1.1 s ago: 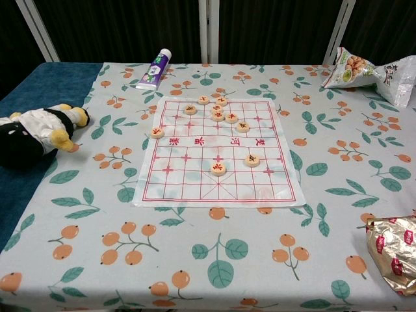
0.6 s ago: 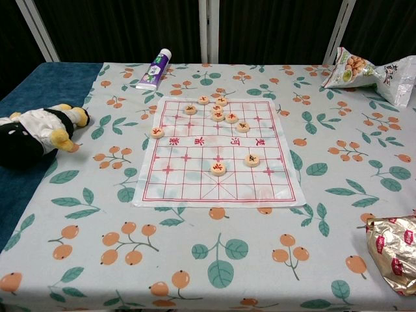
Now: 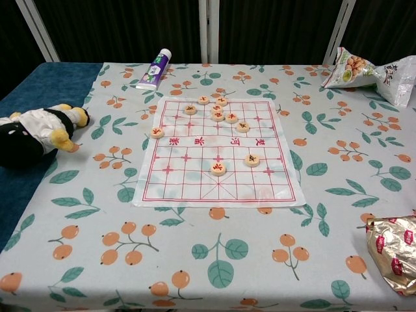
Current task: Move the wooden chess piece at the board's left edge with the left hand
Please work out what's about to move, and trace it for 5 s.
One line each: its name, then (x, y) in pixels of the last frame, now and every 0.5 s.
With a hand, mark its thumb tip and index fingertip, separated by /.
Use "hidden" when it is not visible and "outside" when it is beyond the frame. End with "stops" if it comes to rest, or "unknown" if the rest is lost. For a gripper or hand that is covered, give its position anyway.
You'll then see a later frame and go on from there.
left robot hand: outside outside (83, 88)/(110, 26) (126, 104)/(146, 59) (139, 125)/(155, 92) (151, 135)/(164, 109) (152, 138)/(162, 121) (154, 139)/(160, 125) (154, 140)/(157, 128) (148, 140)/(153, 128) (153, 146)/(158, 133)

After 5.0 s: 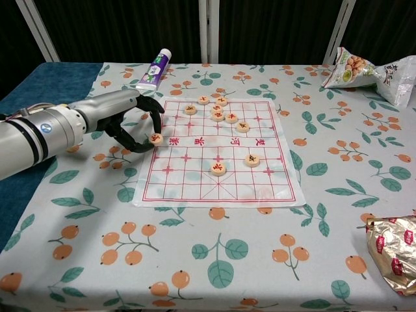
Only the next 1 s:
left robot hand: (153, 146)/(158, 133) (152, 146)/(162, 117) (57, 116)/(65, 57)

